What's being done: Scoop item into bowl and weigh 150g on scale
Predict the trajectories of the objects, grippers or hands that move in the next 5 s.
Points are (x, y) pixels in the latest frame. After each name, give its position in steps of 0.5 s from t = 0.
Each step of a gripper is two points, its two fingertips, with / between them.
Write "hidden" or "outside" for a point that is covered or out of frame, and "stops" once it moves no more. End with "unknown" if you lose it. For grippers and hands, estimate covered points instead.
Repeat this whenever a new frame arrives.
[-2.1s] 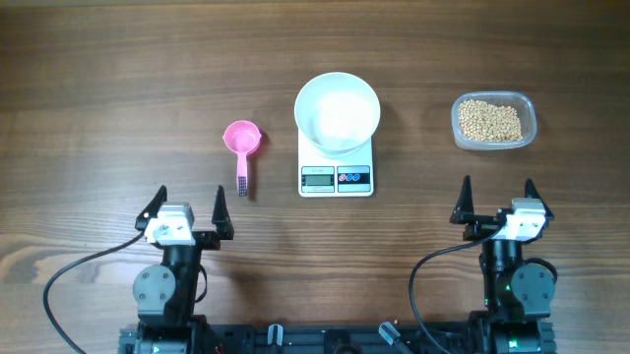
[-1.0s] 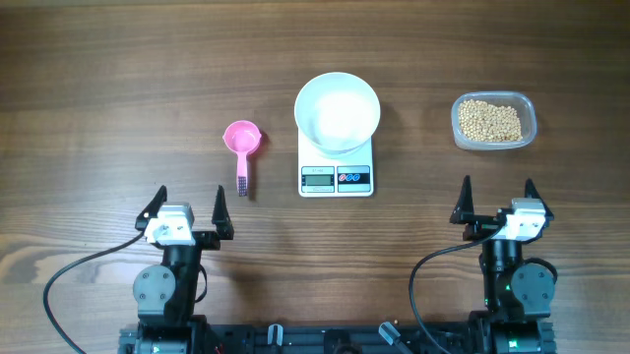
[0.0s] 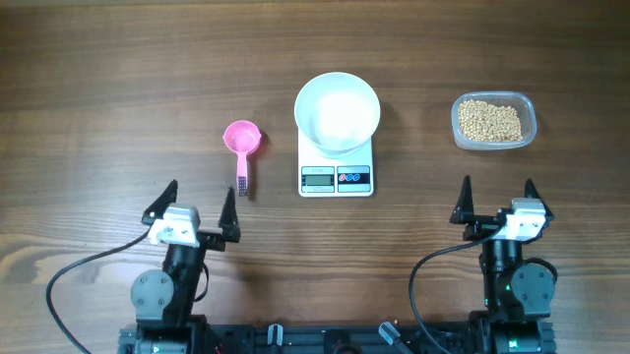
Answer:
pink measuring scoop: (242, 148) (242, 148) (242, 148) (242, 148) (242, 148) (242, 148) (223, 131) (201, 64) (238, 48) (265, 35) (282, 35)
robot's left gripper: (176, 182)/(230, 189) (186, 178)/(238, 189) (193, 163)/(231, 142) (208, 189)/(244, 167) (229, 168)/(253, 155) (239, 165)/(251, 158) (247, 155)/(247, 155) (214, 75)/(214, 75) (267, 57)/(267, 57) (284, 35)/(284, 35) (306, 42)/(306, 42)
robot's right gripper: (468, 178)/(525, 180) (468, 178)/(525, 181) (467, 178)/(525, 180) (467, 178)/(525, 180) (467, 178)/(525, 180) (467, 178)/(525, 180) (467, 178)/(525, 180) (459, 176)/(513, 173) (539, 124)/(574, 129) (394, 46)/(399, 64) (342, 59)/(341, 76)

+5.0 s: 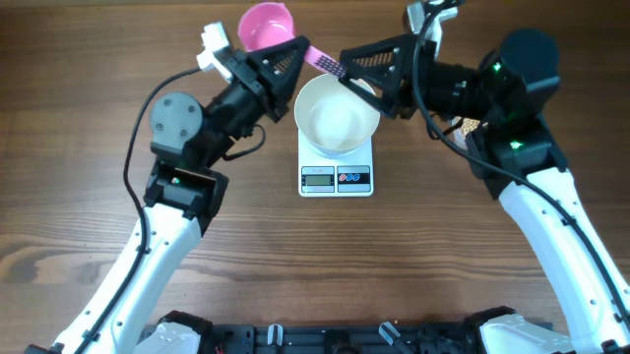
pink measuring scoop: (282, 35) (295, 45) (297, 48) (299, 49) (298, 46) (327, 35) (440, 39) (507, 78) (528, 63) (524, 64) (519, 62)
robot's left gripper: (306, 42)/(306, 42) (317, 48)/(317, 48) (321, 50)/(321, 50) (324, 52)/(324, 52) (322, 51)/(322, 51) (325, 65)/(326, 47) (327, 98)/(342, 89) (233, 136)/(233, 136) (263, 188)/(263, 188) (305, 171)/(306, 171) (341, 182)/(341, 182)
robot's right gripper: (342, 59)/(341, 76) (335, 64)/(337, 77) (333, 65)/(334, 74) (333, 67)/(334, 73) (334, 68)/(334, 69) (350, 51)/(350, 52) (459, 56)/(459, 57) (513, 92)/(513, 93) (524, 79)/(525, 79) (530, 84)/(531, 84) (527, 77)/(528, 77)

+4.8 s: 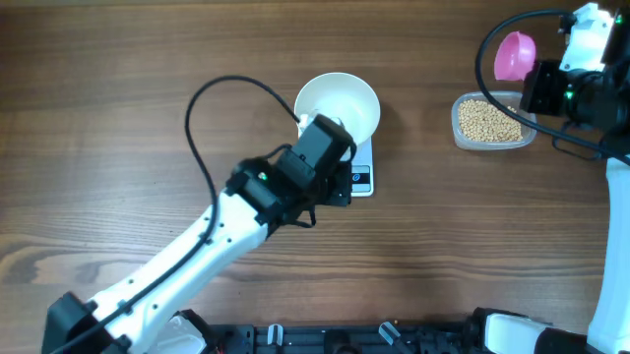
pink measuring scoop: (522, 63) (516, 61) (515, 59) (515, 59) (515, 59) (515, 59) (515, 59) (502, 64) (487, 70) (486, 55) (508, 37)
robot's left gripper: (340, 177)/(340, 177) (337, 180)/(337, 180) (345, 178)/(345, 178) (344, 173)/(344, 173) (344, 174)/(344, 174) (344, 175)/(344, 175) (344, 175)/(344, 175) (343, 176)/(343, 176) (280, 132)/(284, 133) (158, 174)/(215, 159) (158, 191)/(215, 177)
robot's right gripper: (529, 78)/(529, 78) (524, 76)/(524, 76) (523, 75)/(524, 75) (523, 74)/(524, 74) (523, 74)/(524, 74) (523, 74)/(524, 74) (523, 74)/(524, 74) (523, 74)/(524, 75) (507, 80)/(508, 80) (500, 70)/(501, 70) (524, 59)/(525, 59)

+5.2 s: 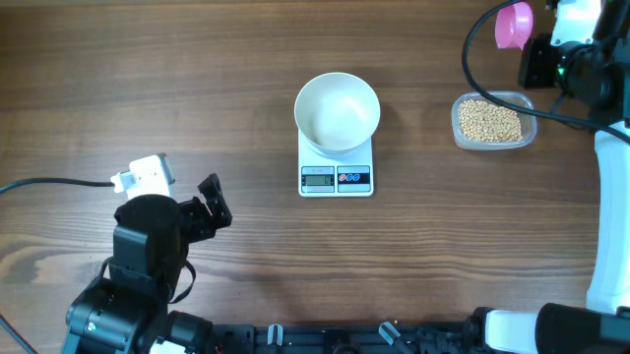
pink measuring scoop: (520, 33) (516, 33) (512, 32) (509, 31) (507, 24) (501, 21) (493, 22) (485, 24) (485, 8) (481, 25) (478, 38)
robot's left gripper: (158, 191)/(215, 177) (158, 191)/(215, 177) (158, 191)/(215, 177) (158, 191)/(215, 177) (158, 191)/(215, 177) (158, 191)/(215, 177) (158, 191)/(215, 177) (158, 191)/(215, 177) (157, 194)/(214, 180) (232, 170)/(282, 171) (240, 183)/(292, 191)
robot's right gripper: (528, 48)/(528, 48) (531, 38)/(532, 38) (521, 41)/(522, 40) (518, 44)/(519, 44) (519, 31)/(520, 31) (515, 34)/(516, 34) (524, 26)/(525, 26) (498, 33)/(499, 33) (500, 22)/(500, 22) (494, 40)/(494, 40) (490, 53)/(491, 53)

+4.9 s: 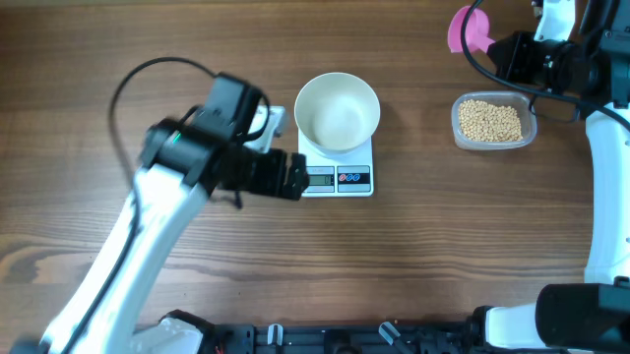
pink measuring scoop: (478, 37) (477, 39) (477, 40) (477, 41) (477, 44) (476, 48) (475, 51) (479, 47) (487, 49) (505, 81) (508, 101)
robot's right gripper: (491, 50)/(491, 50) (490, 52)/(491, 52) (490, 53)/(490, 53) (490, 54)/(490, 54) (490, 54)/(490, 54) (490, 54)/(490, 54) (488, 63)/(488, 63) (492, 67)/(492, 67) (502, 55)/(502, 55) (528, 100)/(529, 100) (517, 109)/(517, 109)

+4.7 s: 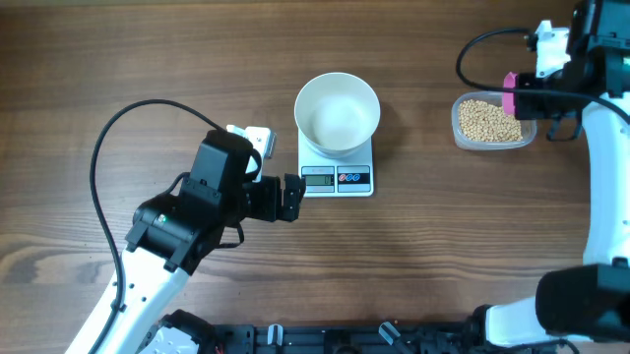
pink measuring scoop: (513, 94) (504, 105) (496, 115) (498, 119) (497, 124) (499, 125) (503, 124) (511, 120) stops
robot's right gripper: (526, 102)/(526, 102) (513, 112)/(513, 112) (498, 120)/(499, 120) (501, 136)/(502, 136) (505, 136)/(505, 136) (498, 141)/(498, 141) (516, 142)/(516, 142) (529, 142)/(529, 142) stops

